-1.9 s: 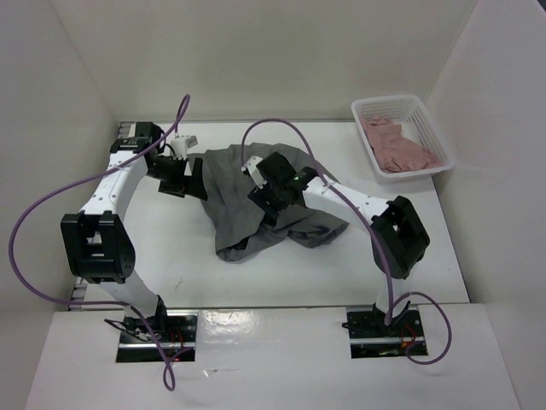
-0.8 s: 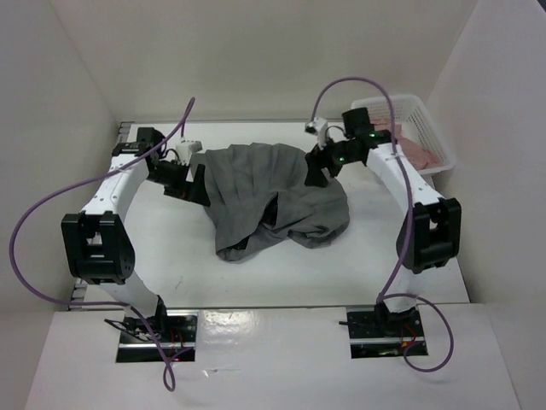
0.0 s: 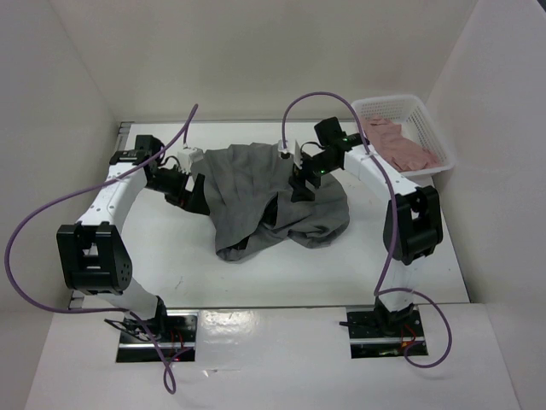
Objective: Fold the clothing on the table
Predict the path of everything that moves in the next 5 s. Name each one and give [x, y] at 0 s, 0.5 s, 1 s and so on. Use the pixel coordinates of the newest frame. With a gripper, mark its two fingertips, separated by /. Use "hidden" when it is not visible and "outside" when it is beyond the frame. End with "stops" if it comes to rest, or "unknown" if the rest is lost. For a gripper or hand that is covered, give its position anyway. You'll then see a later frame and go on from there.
grey pleated skirt: [266, 198] [266, 198] [266, 198] [266, 198] [267, 186] [266, 178] [271, 159] [272, 151] stops
robot's left gripper: [194, 205]/[210, 212] [194, 206]/[210, 214] [194, 206]/[209, 214] [194, 207]/[209, 215] [195, 207]/[210, 215] [198, 204]/[212, 213] [196, 183]/[212, 201] [215, 186]/[230, 204] [240, 193]/[254, 210] [248, 184]/[263, 201] [254, 187]/[260, 192]
robot's right gripper: [291, 201]/[293, 179] [283, 194]/[283, 173] [274, 204]/[272, 181] [275, 196]/[275, 196] [259, 143]/[259, 142] [261, 114]/[261, 113] [268, 88]/[268, 88] [262, 88]/[262, 88] [261, 85]/[261, 85] stops

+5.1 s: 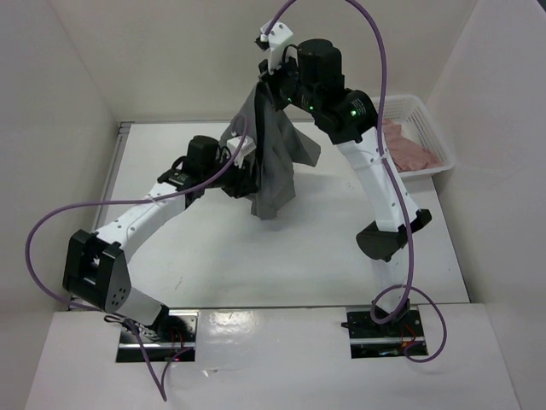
grey pleated skirt: [270, 151] [265, 144] [258, 158] [288, 191] [353, 205] [302, 189] [293, 180] [294, 178] [292, 179] [295, 182] [273, 175]
robot's left gripper: [254, 186]/[257, 189] [207, 133]/[207, 133] [183, 117]/[183, 117] [170, 133]/[172, 135] [179, 173]/[188, 183] [211, 189]/[225, 211] [223, 181]/[238, 202] [225, 173]/[242, 192] [233, 172]/[249, 192] [247, 175]/[247, 175] [210, 142]/[210, 142]
robot's right gripper: [258, 86]/[258, 86] [298, 75]/[298, 75] [303, 101]/[303, 101] [331, 122]/[332, 122] [349, 141]/[349, 141] [317, 112]/[317, 112] [297, 109]/[297, 109] [296, 111]/[296, 111] [294, 113]/[294, 113] [298, 114]/[299, 114] [320, 126]/[320, 126]

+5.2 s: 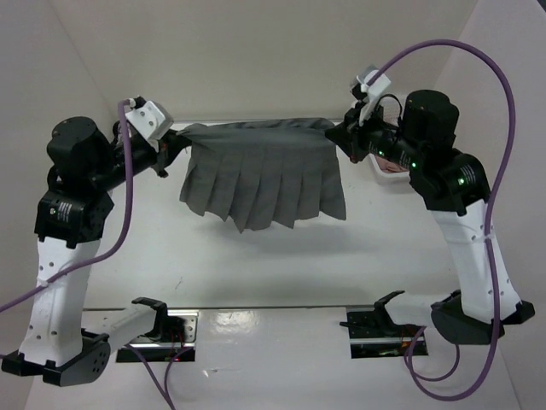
grey pleated skirt: [263, 172] [270, 197] [276, 224] [280, 239] [274, 227] [266, 203] [258, 179] [265, 227] [268, 241] [269, 219] [263, 167]
robot's left gripper: [191, 134]/[191, 134] [188, 166]/[188, 166] [201, 201]/[201, 201] [211, 214]/[211, 214] [213, 180]/[213, 180] [200, 125]/[200, 125] [184, 146]/[184, 146] [196, 205]/[196, 205] [214, 212]/[214, 212] [214, 170]/[214, 170] [205, 120]/[205, 120]
robot's right gripper: [330, 131]/[330, 130] [332, 140]/[332, 140] [340, 168]/[340, 168] [328, 185]/[328, 185] [319, 169]/[319, 169] [318, 126]/[318, 126] [319, 131]/[319, 131] [318, 180]/[318, 180] [312, 188]/[312, 188] [305, 170]/[305, 170] [306, 119]/[306, 119]

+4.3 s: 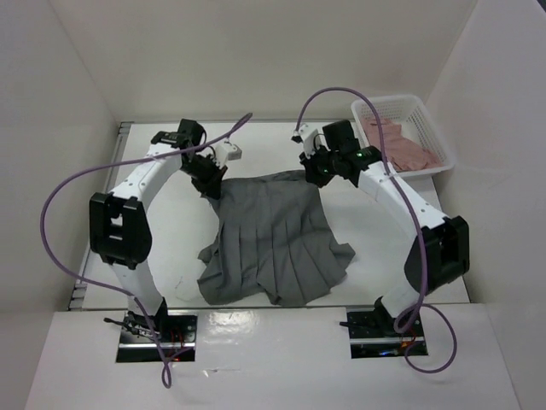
grey pleated skirt: [271, 243] [265, 191] [259, 138] [259, 117] [261, 119] [261, 99] [266, 137] [253, 172] [274, 241] [277, 251] [273, 238]
robot's left gripper: [219, 197]/[219, 197] [210, 148]/[210, 148] [196, 90]/[196, 90] [193, 87]/[193, 87] [195, 78]/[195, 78] [196, 69]/[196, 69] [202, 101]/[202, 101] [189, 142]/[189, 142] [203, 208]/[203, 208] [215, 207]/[215, 207] [217, 165]/[226, 170]
robot's right gripper: [308, 179]/[308, 179] [305, 147]/[305, 147] [307, 97]/[307, 97] [312, 78]/[312, 78] [310, 75]/[310, 75] [307, 57]/[307, 57] [312, 91]/[312, 91] [310, 155]/[310, 155] [314, 181]/[314, 181] [300, 195]/[300, 195] [304, 169]/[313, 163]

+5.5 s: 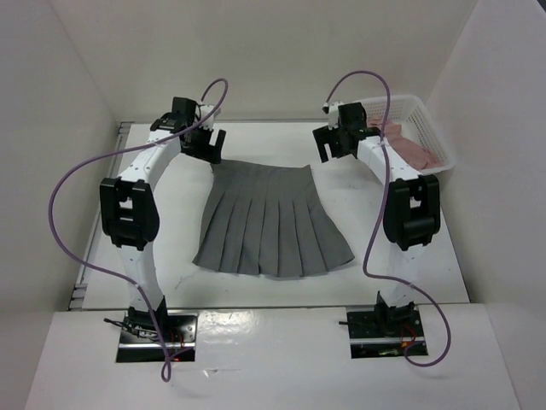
robot's left gripper: [198, 154]/[221, 161] [203, 195]/[224, 200] [209, 211]/[228, 214] [214, 211]/[234, 214] [213, 191]/[234, 195] [212, 184]/[229, 189] [218, 188]/[231, 191] [202, 170]/[217, 171] [211, 166]/[224, 167] [222, 163]/[233, 165] [224, 166]/[233, 168]
robot's right gripper: [321, 156]/[344, 148] [316, 165]/[338, 153] [307, 195]/[326, 183] [302, 200]/[320, 187] [304, 201]/[322, 187] [317, 186]/[335, 175] [317, 187]/[333, 178] [316, 185]/[332, 176] [315, 182]/[329, 174] [311, 179]/[324, 173] [311, 178]/[322, 173]

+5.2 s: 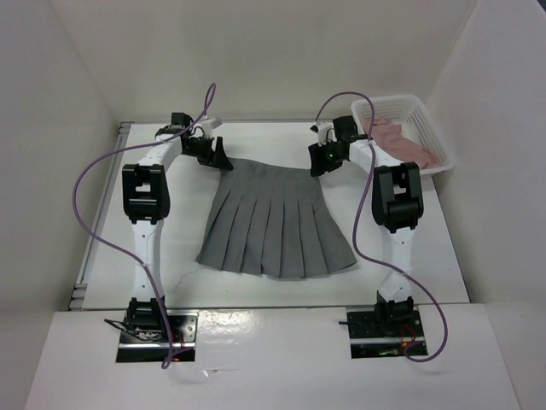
grey pleated skirt: [272, 222] [275, 223] [279, 226] [281, 229] [280, 214] [270, 173] [249, 181] [250, 194] [257, 230] [259, 224] [262, 210]
robot's left gripper: [224, 167]/[233, 169] [224, 169]/[233, 171] [224, 173]/[232, 174] [227, 179]/[227, 179] [223, 164]/[223, 164] [203, 131]/[203, 131] [178, 141]/[178, 141] [163, 162]/[163, 162] [180, 189]/[180, 189] [200, 180]/[200, 180] [211, 153]/[211, 153]
robot's right gripper: [312, 174]/[321, 170] [314, 175]/[323, 171] [312, 176]/[318, 174] [315, 175]/[315, 175] [315, 165]/[315, 165] [318, 125]/[318, 125] [317, 130]/[317, 130] [322, 140]/[322, 140] [316, 164]/[316, 164] [307, 174]/[307, 174] [312, 152]/[312, 152]

